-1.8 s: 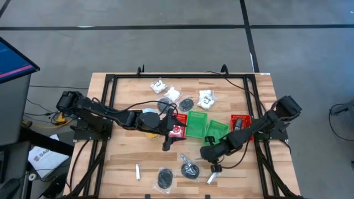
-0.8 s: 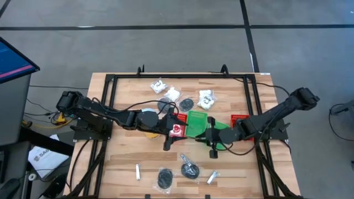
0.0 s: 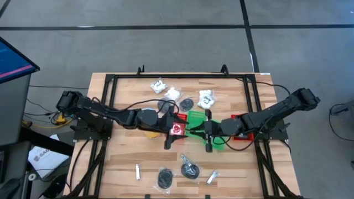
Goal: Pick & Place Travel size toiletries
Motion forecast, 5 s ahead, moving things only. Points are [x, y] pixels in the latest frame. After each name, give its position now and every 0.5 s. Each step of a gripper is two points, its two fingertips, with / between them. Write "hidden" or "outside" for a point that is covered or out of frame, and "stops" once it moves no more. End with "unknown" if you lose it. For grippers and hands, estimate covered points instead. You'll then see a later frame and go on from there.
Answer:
thin metal tweezers: [188, 130] [188, 128] [187, 128] [187, 127] [184, 124] [182, 121] [181, 121] [182, 124] [182, 126] [182, 128] [181, 130]
robot's left gripper: [189, 123]/[189, 135] [189, 127]/[189, 131] [189, 129]/[189, 129] [185, 122]/[185, 123] [181, 111]/[181, 112] [181, 112]/[181, 112] [182, 110]/[182, 110] [180, 112]/[180, 113] [179, 113]/[179, 114] stops

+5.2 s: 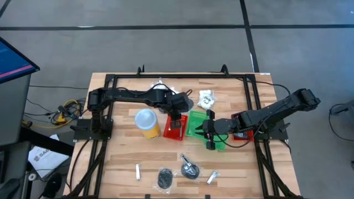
silver nail clipper: [212, 177] [212, 177] [212, 177] [212, 177] [212, 177] [212, 177] [212, 177] [211, 177] [210, 174] [207, 162] [203, 144]
robot's left gripper: [180, 116]/[180, 118] [183, 127]/[183, 130] [186, 128]/[186, 131] [186, 128]/[186, 130] [186, 128]/[186, 131] [186, 128]/[186, 131] [186, 128]/[186, 131] [186, 128]/[186, 131] [186, 128]/[186, 131] [187, 129]/[186, 132] [190, 129]/[190, 131]
robot's right gripper: [195, 133]/[195, 130] [205, 155]/[204, 152] [213, 169]/[212, 166] [214, 178]/[213, 175] [214, 179]/[212, 175] [215, 182]/[211, 173] [212, 183]/[209, 175] [210, 178]/[208, 175] [209, 177]/[208, 176] [206, 163]/[206, 161] [202, 143]/[202, 141]

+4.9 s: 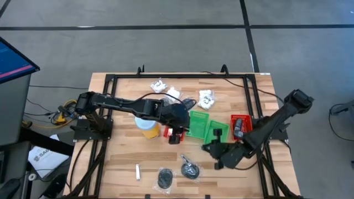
silver nail clipper: [203, 148] [205, 131] [211, 121] [212, 116] [209, 110] [206, 112] [206, 112] [205, 110] [204, 109] hidden hidden
robot's left gripper: [189, 129]/[189, 131] [195, 126]/[195, 128] [205, 120]/[204, 123] [211, 112]/[210, 122] [213, 108]/[213, 120] [213, 108]/[213, 118] [213, 112]/[213, 115] [212, 113]/[212, 113] [203, 110]/[203, 110] [189, 115]/[189, 115] [183, 121]/[183, 121]
robot's right gripper: [202, 148]/[202, 146] [205, 129]/[205, 127] [208, 121]/[208, 119] [209, 116]/[209, 114] [207, 111]/[208, 109] [205, 112]/[205, 110] [204, 113]/[205, 110] stops

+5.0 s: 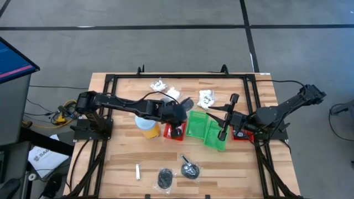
robot's left gripper: [183, 121]/[183, 121] [183, 118]/[183, 118] [181, 119]/[181, 119] [179, 121]/[179, 121] [176, 122]/[176, 122] [176, 121]/[177, 123] [178, 121]/[178, 123] stops
robot's right gripper: [206, 112]/[207, 108] [206, 113]/[207, 108] [205, 113]/[207, 109] [205, 114]/[206, 110] [205, 114]/[206, 110] [205, 114]/[206, 110] [204, 118]/[205, 114] [202, 140]/[202, 136] [197, 151]/[196, 147] [193, 159]/[193, 155] [191, 165]/[191, 158]

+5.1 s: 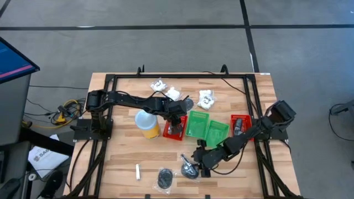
silver nail clipper: [186, 160] [186, 160] [186, 160] [185, 160] [181, 161] [181, 160] [182, 160] [183, 160] [185, 160] [192, 156] [195, 146]
black disc in clear bag: [190, 171] [190, 171] [190, 171] [190, 171] [187, 171] [187, 170] [189, 171] [190, 170] [192, 168] [196, 161] [196, 161]
robot's right gripper: [192, 165]/[191, 158] [188, 166]/[188, 158] [189, 167]/[189, 159] [188, 166]/[189, 157] [185, 168]/[186, 160] [185, 164]/[186, 163] [186, 165]/[186, 164] [187, 164]/[187, 164] [188, 162]/[188, 162] [192, 158]/[192, 158] [194, 149]/[194, 149]

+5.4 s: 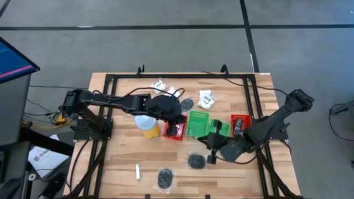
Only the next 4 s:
silver nail clipper: [197, 138] [199, 133] [199, 130] [197, 127] [195, 124] [193, 121] [187, 118] [181, 116] [177, 114]
robot's left gripper: [186, 120]/[186, 122] [190, 125]/[189, 129] [194, 122]/[192, 131] [195, 121]/[193, 131] [194, 125]/[194, 127] [194, 123]/[194, 123] [188, 116]/[188, 117] [181, 111]/[181, 111] [178, 114]/[179, 115]
robot's right gripper: [197, 139]/[197, 139] [201, 133]/[201, 133] [200, 130]/[200, 130] [196, 124]/[196, 124] [196, 122]/[196, 122] [197, 121]/[197, 121] [202, 116]/[202, 116] [203, 124]/[203, 124] [202, 129]/[202, 129]

